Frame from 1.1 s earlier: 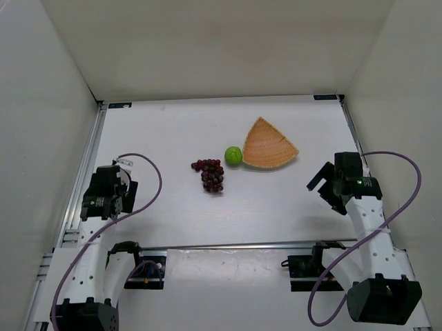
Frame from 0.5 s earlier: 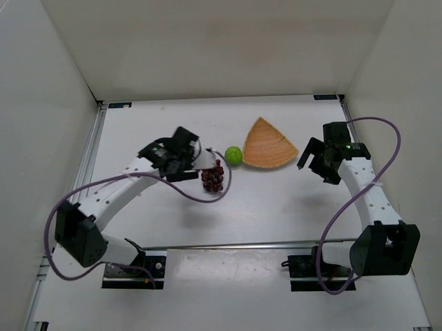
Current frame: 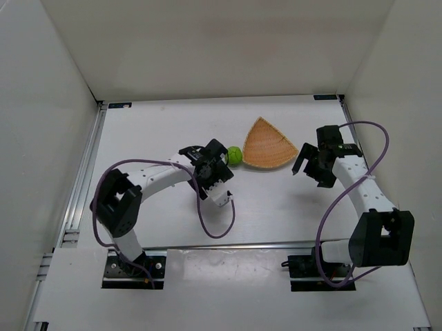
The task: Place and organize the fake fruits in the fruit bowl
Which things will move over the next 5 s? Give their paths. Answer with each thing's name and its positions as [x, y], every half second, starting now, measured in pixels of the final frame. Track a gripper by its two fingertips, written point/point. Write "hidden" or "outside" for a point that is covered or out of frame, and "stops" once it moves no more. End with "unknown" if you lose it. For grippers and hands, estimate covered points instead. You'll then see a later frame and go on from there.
dark red grape bunch: hidden hidden [220, 172] [241, 154] [263, 137] [273, 144] [272, 145] [272, 140] [270, 131] [268, 132] [267, 132]
round green fruit: [233, 156] [233, 156] [233, 156] hidden [233, 156] [233, 156] [233, 156] [232, 158] [230, 160] [255, 140] [290, 130]
fan-shaped wicker bowl: [268, 146] [268, 146] [268, 146] [268, 146] [268, 146] [268, 146] [268, 146] [269, 143] [271, 138] [270, 134] [270, 134]
robot's left gripper: [216, 167]/[199, 180] [221, 170]/[212, 178] [222, 168]/[218, 175] [243, 123]/[243, 131] [264, 126]/[265, 133] [263, 124]/[267, 144] [200, 94]/[216, 110] [125, 139]/[147, 145] [128, 141]/[149, 146] stops
robot's right gripper: [295, 173]/[318, 184] [294, 175]/[316, 186] [295, 177]/[317, 190] [296, 178]/[318, 191] [301, 173]/[322, 187] [304, 174]/[325, 188] [256, 162]/[279, 164] [223, 150]/[244, 149] [222, 158]/[236, 156] [259, 124]/[274, 127] [282, 130]/[295, 136]

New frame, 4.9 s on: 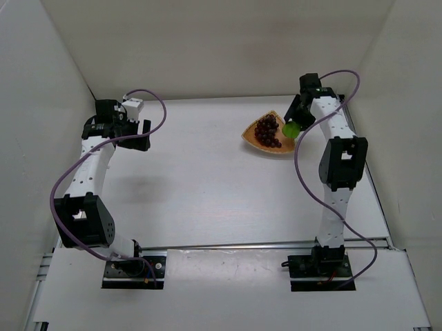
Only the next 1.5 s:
round green fruit: [291, 129] [284, 133] stops
robot's left gripper: [128, 141]/[149, 145] [129, 142]/[150, 146] [105, 143]/[129, 143] [88, 150]/[114, 146]
robot's right gripper: [288, 124]/[300, 130] [276, 129]/[295, 138] [338, 134]/[358, 152] [334, 174]/[349, 194]

